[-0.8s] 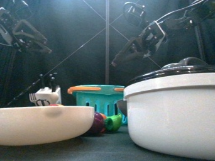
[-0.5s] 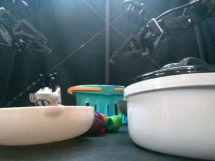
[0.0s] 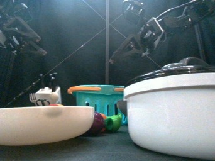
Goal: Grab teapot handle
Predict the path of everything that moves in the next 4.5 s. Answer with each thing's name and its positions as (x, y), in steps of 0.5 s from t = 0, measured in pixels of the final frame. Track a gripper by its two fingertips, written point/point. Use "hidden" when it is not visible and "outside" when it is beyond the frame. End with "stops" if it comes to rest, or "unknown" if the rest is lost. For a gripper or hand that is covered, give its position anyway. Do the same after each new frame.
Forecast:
white teapot with gray handle: (193, 85) (193, 85) (193, 85) (193, 85) (194, 84) (185, 78) (165, 67) (158, 67) stops
left gripper: (40, 39)/(46, 53) (33, 42)/(41, 59) (35, 43)/(43, 60) (35, 43)/(43, 60) (35, 44)/(43, 61) (41, 41)/(48, 57) (49, 34)/(56, 50) (52, 34)/(58, 50) stops
right gripper: (110, 61)/(112, 63) (119, 59)/(121, 62) (157, 46)/(159, 48) (173, 61)/(196, 60) (186, 66)/(200, 65) (183, 60)/(190, 59) (163, 46)/(168, 42) (155, 46)/(160, 42) stops

